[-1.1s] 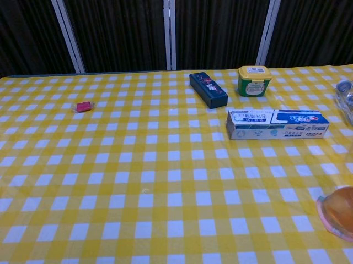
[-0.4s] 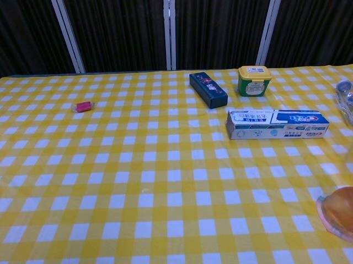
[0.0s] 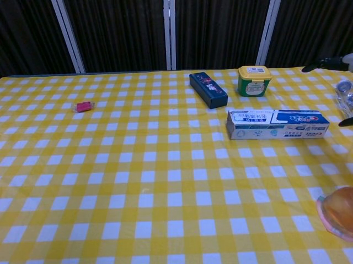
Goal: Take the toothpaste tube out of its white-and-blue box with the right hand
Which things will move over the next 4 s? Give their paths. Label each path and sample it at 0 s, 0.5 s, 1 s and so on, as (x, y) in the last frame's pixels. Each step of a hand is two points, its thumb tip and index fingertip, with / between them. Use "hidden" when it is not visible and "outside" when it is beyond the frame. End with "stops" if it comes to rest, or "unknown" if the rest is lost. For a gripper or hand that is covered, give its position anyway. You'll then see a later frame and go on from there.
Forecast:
white-and-blue toothpaste box: (277, 124) (277, 124) (278, 124) (270, 105) (267, 60) (260, 19) (259, 8) (253, 71) (236, 135)
toothpaste tube with white cap: hidden hidden hidden hidden hidden (231, 56) (176, 108) (173, 114) (172, 115)
right robot hand: (339, 125)/(302, 70) (289, 134)/(264, 92) (275, 127)/(263, 108) (268, 109)/(256, 88) (269, 68)/(245, 43) (269, 24)/(235, 9) (272, 9)/(242, 0) (261, 75)/(235, 55) (261, 125)/(218, 85)

